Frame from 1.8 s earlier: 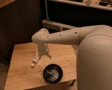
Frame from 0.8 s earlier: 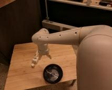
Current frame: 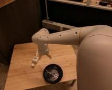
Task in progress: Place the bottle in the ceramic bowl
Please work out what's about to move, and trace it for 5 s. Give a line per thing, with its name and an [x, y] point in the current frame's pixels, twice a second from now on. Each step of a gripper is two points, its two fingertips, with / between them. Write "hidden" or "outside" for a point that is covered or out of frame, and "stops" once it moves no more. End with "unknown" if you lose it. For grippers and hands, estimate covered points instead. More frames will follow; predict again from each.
robot's right gripper: [40, 59]/[51, 58] [38, 54]/[48, 53] [35, 51]/[45, 52] [33, 51]/[43, 53] [33, 51]/[43, 54] [31, 55]/[41, 57] [30, 57]/[40, 59] [29, 58]/[38, 60] [28, 59]/[38, 60] [29, 59]/[38, 60] [29, 59]/[39, 60]

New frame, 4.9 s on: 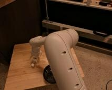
clear plastic bottle with white cap: [37, 58] [37, 58] [36, 57] [36, 57] [36, 56] [37, 52] [42, 55] [46, 57] [49, 59] [52, 64] [53, 68]
robot's right gripper: [29, 59]/[39, 60] [29, 59]/[39, 60] [32, 59]/[37, 60] [34, 59]/[35, 59] [35, 58]/[35, 58] [37, 54]/[38, 55] [42, 57]/[43, 57] [47, 59]/[47, 59] [49, 61]/[50, 61] [54, 65]/[55, 65] [54, 69]/[55, 69]

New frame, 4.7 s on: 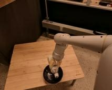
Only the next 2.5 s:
clear plastic bottle with white cap: [53, 65] [53, 70] [52, 73] [52, 75] [52, 74] [52, 74]
robot's right gripper: [54, 67]/[55, 67] [54, 71]/[55, 71] [53, 75]/[54, 75] [53, 77]/[54, 77] [50, 77]/[57, 75] [46, 75]/[58, 72]

